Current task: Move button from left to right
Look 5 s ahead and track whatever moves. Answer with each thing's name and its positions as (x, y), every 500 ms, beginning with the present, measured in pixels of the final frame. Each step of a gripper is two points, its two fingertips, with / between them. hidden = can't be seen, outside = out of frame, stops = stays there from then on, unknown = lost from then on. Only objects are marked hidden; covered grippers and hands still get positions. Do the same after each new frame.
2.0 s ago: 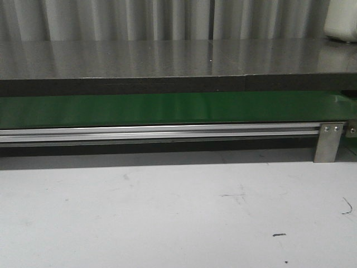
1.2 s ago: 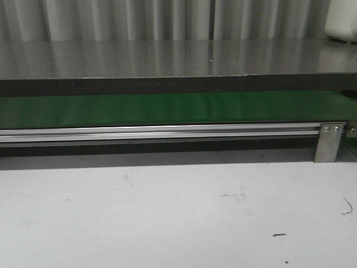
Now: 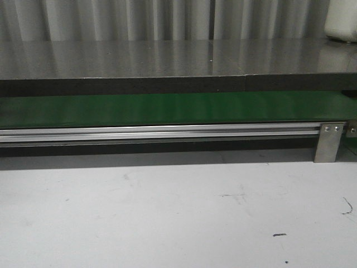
black push button with orange cap: hidden hidden (6, 101) (21, 101) (45, 100) (70, 100) (96, 100) (122, 99) (147, 99) (173, 98) (197, 98)

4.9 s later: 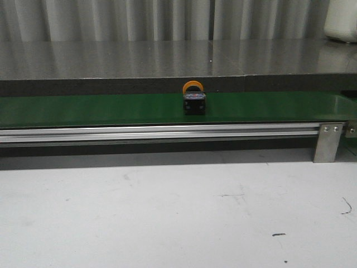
black push button with orange cap: (194, 98) (218, 97) (242, 97) (265, 95) (291, 94) (315, 94) (330, 82) (341, 63) hidden hidden hidden
right gripper: outside outside outside outside (320, 59)/(325, 61) (307, 94)/(342, 95) (315, 95)/(351, 96) (334, 78)/(355, 77) outside outside outside

